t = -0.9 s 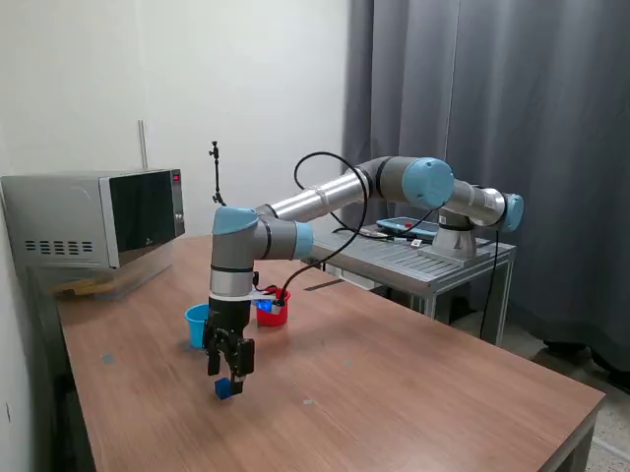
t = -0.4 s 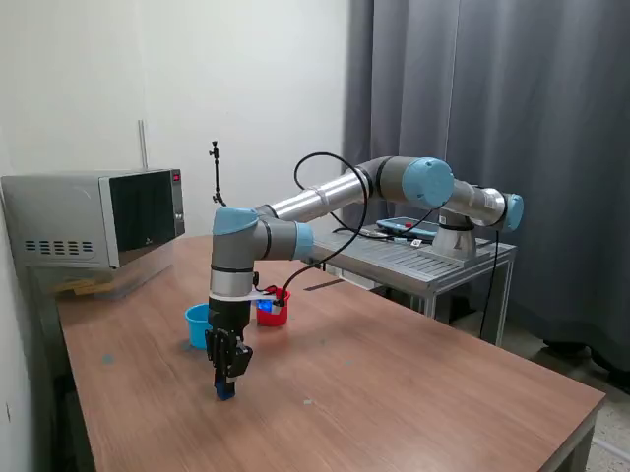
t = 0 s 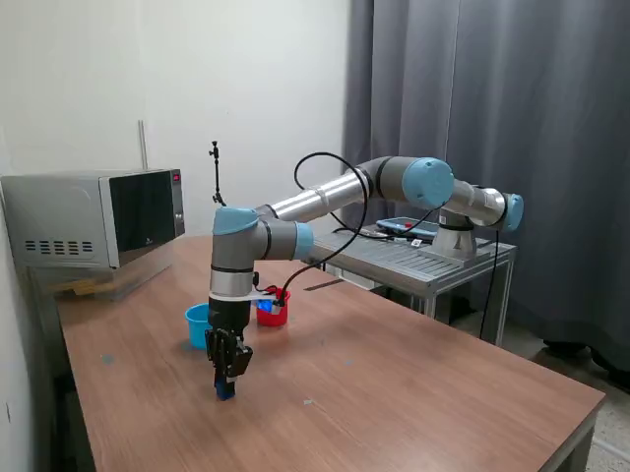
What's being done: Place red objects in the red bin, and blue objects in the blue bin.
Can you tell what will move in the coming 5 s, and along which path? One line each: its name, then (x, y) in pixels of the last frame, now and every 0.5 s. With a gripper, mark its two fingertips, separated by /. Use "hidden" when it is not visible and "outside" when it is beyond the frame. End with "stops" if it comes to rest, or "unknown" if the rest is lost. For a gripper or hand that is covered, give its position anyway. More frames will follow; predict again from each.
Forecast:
blue cube: (224, 389) (209, 355) (202, 314) (199, 284) (214, 296) (217, 298) (217, 298) (216, 299) hidden hidden hidden
gripper: (225, 389)/(225, 389) (210, 356)/(210, 356) (198, 305)/(198, 305) (198, 285)/(198, 285) (214, 300)/(214, 300) (216, 302)/(216, 302) (215, 300)/(215, 300) (215, 300)/(215, 300) (213, 292)/(216, 302) (212, 286)/(217, 301) (234, 243)/(246, 255)

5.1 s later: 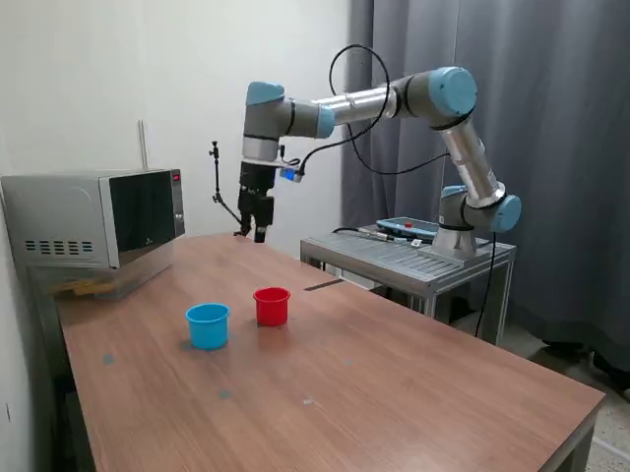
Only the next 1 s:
gripper: (246, 232)/(259, 242) (306, 178)/(325, 184) (335, 145)/(356, 148)

